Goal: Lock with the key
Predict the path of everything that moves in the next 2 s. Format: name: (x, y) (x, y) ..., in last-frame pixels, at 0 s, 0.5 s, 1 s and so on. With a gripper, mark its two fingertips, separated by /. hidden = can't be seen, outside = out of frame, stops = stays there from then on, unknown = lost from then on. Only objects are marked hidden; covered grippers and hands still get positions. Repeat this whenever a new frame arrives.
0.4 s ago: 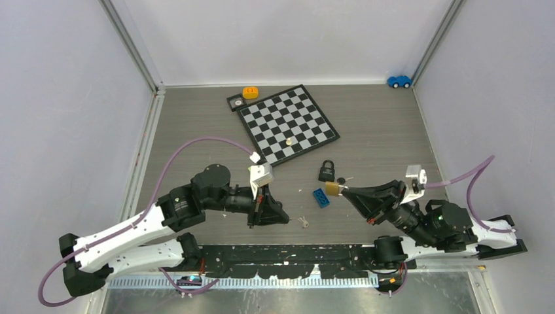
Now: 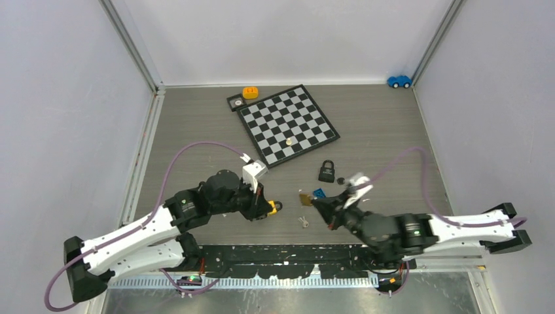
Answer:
brass padlock: (308, 200) (299, 195) stops
robot's left gripper: (271, 206)/(272, 207) (277, 191)/(278, 191) (274, 182)/(291, 187) (253, 162)/(278, 167) (209, 179)/(237, 180)
robot's right gripper: (313, 200)/(313, 200) (301, 193)/(302, 193) (292, 187)/(309, 189) (301, 173)/(323, 174) (334, 173)/(356, 180)

